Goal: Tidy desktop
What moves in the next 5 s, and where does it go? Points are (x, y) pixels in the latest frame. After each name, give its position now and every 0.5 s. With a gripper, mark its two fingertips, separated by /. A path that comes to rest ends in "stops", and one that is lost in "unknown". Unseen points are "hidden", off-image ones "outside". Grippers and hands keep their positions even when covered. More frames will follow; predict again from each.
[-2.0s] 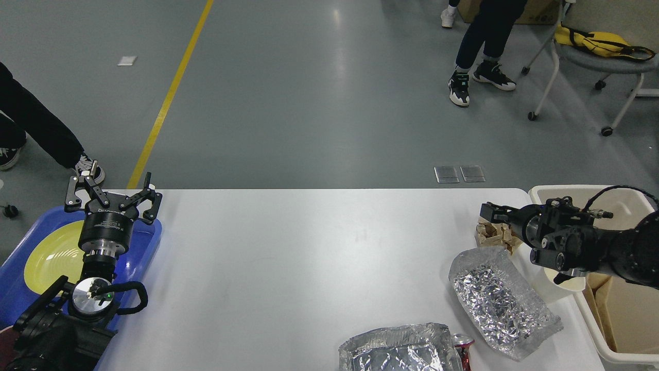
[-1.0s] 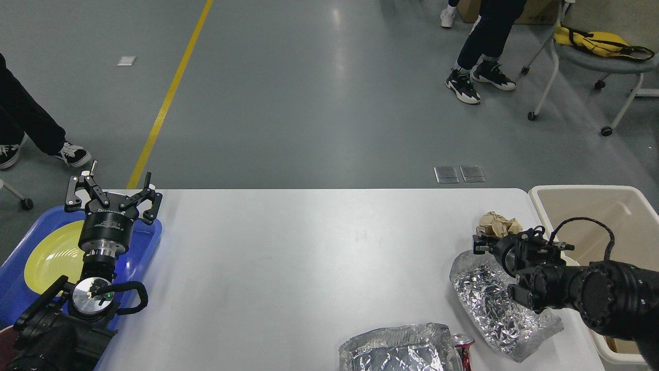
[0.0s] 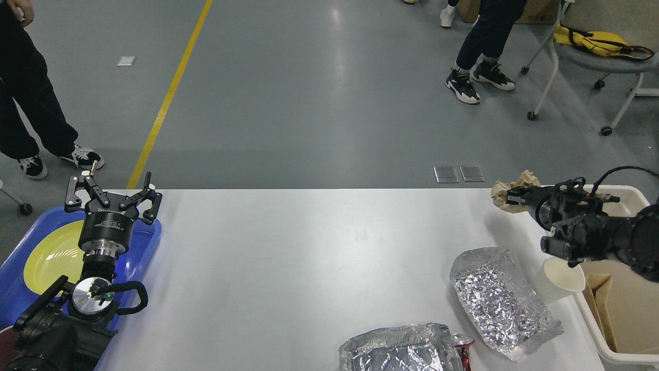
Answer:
crumpled brown paper: (514, 193) (488, 146) (557, 158) (627, 171) (634, 241) hidden hidden hidden hidden hidden hidden
robot's right gripper: (528, 184)/(528, 184) (509, 128)/(509, 128) (491, 185)/(491, 185) outside (640, 223)/outside (621, 139)/outside (523, 106)/(560, 128) (467, 230)/(509, 248) (534, 317)/(583, 336) (518, 341)/(537, 355) (517, 344)/(517, 344)

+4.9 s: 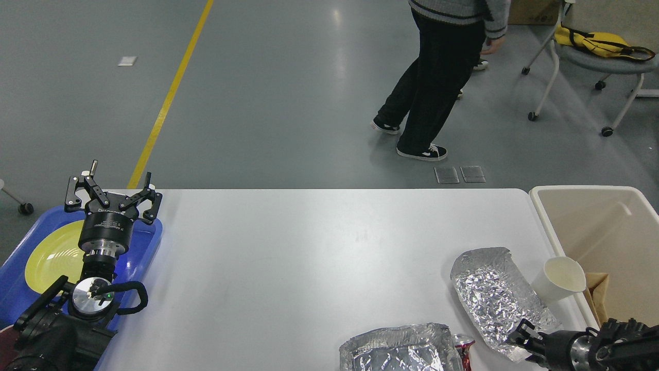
crinkled foil sheet: (502, 302) (474, 275) (414, 215) (496, 154) (599, 162) (605, 226) (574, 247) stops
robot's right gripper: (517, 344)/(517, 344) (517, 332)/(517, 332) (467, 201)/(467, 201) (507, 178)/(507, 178) outside (655, 214)/outside (644, 173)/outside (506, 114)/(548, 133) (484, 208)/(530, 224) (570, 227)/(616, 251) (545, 247)/(587, 272)

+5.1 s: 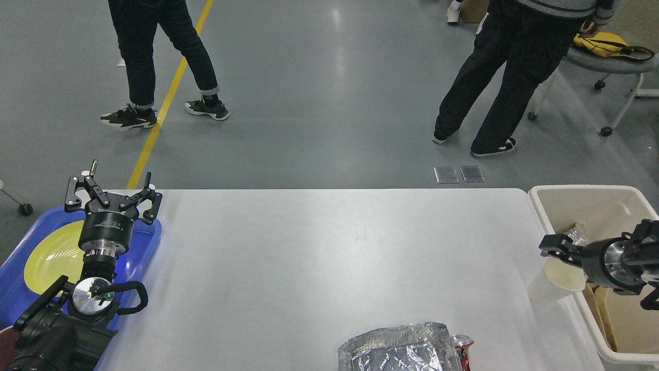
white paper cup: (557, 280) (549, 281) (500, 255) (498, 264) (496, 283) (489, 303) (482, 313) stops
robot's right gripper: (546, 250)/(588, 274) (540, 253)/(579, 278) (530, 250)/(569, 274) (529, 251)/(568, 275) (516, 251)/(553, 274) (508, 258)/(542, 283) (503, 245)/(539, 267) (482, 236)/(499, 203) (448, 260)/(483, 254) (453, 288)/(482, 271) (462, 315)/(491, 300)

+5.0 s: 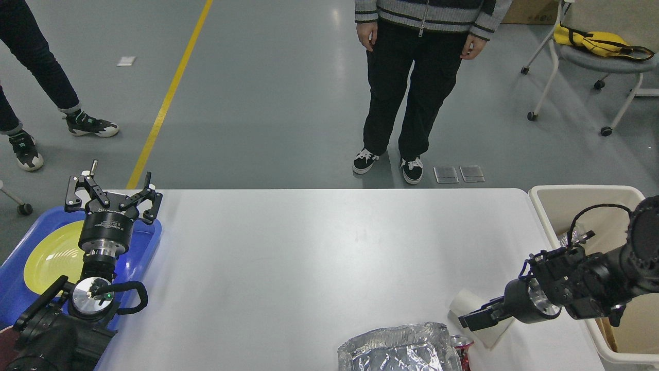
white paper cup: (481, 316) (479, 315) (497, 271) (469, 171) (578, 189) (643, 235) hidden hidden hidden hidden hidden
robot's right gripper: (462, 318)/(491, 302) (471, 308)/(471, 308) (485, 267)/(485, 267) (446, 159)/(446, 159) (580, 178)/(580, 178) (653, 205)/outside (600, 163)/(633, 192) (527, 113)/(563, 137) (439, 251)/(481, 263) (438, 289)/(481, 304) (446, 283)/(488, 303)

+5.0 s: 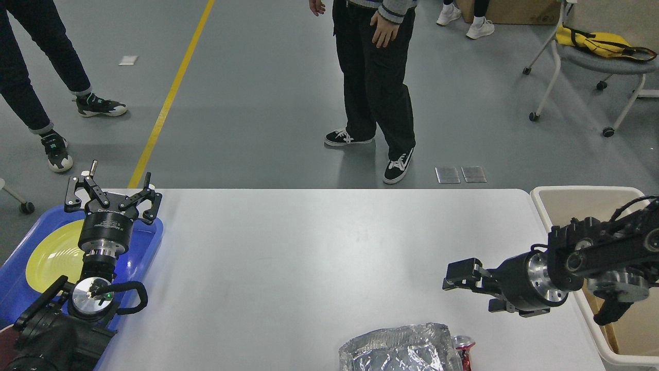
aluminium foil tray: (401, 356) (401, 356) (401, 356) (401, 356) (401, 356) (401, 356) (401, 356) (405, 356) (408, 352) (418, 306) (420, 214)
crushed red can: (463, 355) (463, 355) (463, 355) (463, 355) (463, 355) (463, 355) (463, 355) (469, 357) (476, 355) (491, 320) (509, 228)
robot's right gripper: (444, 282)/(486, 302) (477, 257)/(519, 280) (495, 281)/(538, 306) (505, 346)/outside (483, 363)/outside (443, 361)/outside (448, 363)/(490, 369) outside outside (477, 308)/(477, 308) (483, 222)/(483, 222)

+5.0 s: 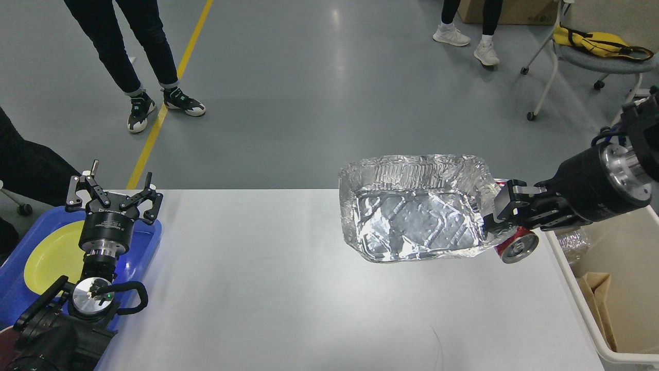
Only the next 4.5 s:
aluminium foil tray: (420, 208) (556, 186) (627, 208) (599, 286) (592, 276) (592, 274) (592, 274) (592, 274) (592, 274) hidden
crushed red can: (511, 222) (619, 215) hidden (621, 331) (632, 350) stops
robot's right gripper: (486, 223)/(486, 223) (601, 213)/(601, 213) outside (655, 257)/outside (621, 220)/(656, 250) (510, 113)/(544, 135) (429, 238)/(474, 245) (433, 254)/(478, 262) (417, 177)/(440, 213) (456, 131)/(435, 169)

